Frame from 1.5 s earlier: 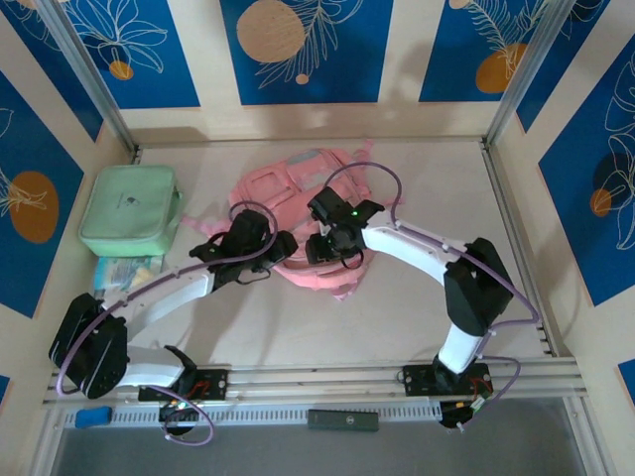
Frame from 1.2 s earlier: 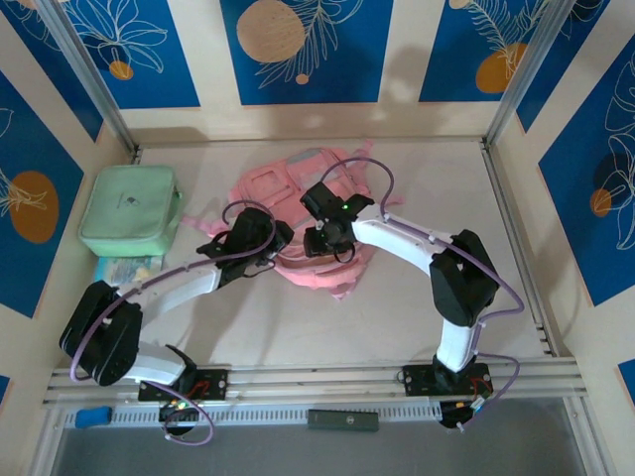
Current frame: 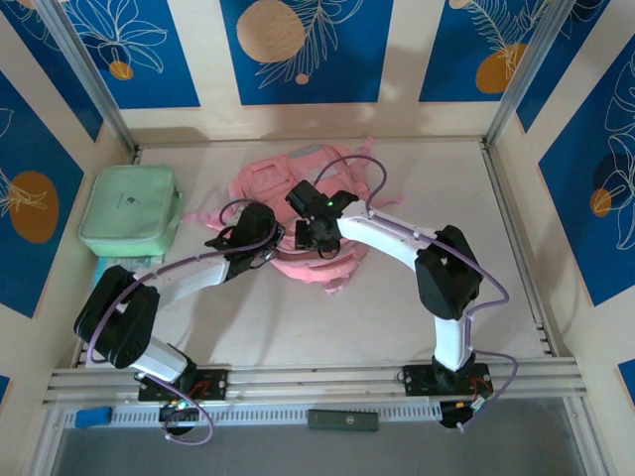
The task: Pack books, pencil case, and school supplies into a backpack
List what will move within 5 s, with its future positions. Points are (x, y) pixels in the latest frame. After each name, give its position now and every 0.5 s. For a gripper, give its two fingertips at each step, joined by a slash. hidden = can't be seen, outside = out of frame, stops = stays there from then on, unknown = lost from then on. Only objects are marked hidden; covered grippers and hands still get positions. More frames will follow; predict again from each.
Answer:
pink backpack: (304, 210) (303, 210) (302, 206) (301, 200) (301, 198) (302, 194) (303, 191) (298, 204) (293, 206) stops
left gripper: (277, 240)/(280, 243) (274, 238)/(277, 241) (272, 235)/(275, 238) (270, 231)/(273, 234) (271, 228)/(274, 231) (278, 218)/(281, 221) (276, 217)/(279, 219) (260, 222)/(262, 225) (246, 218)/(249, 221) (249, 211)/(253, 220) (232, 243)/(233, 257)
right gripper: (303, 244)/(303, 237) (301, 242)/(301, 235) (301, 237)/(301, 231) (298, 231)/(298, 225) (293, 232)/(293, 226) (293, 228)/(293, 222) (300, 224)/(300, 218) (326, 227)/(326, 221) (326, 230)/(325, 224) (335, 225)/(334, 215) (395, 243)/(397, 230)

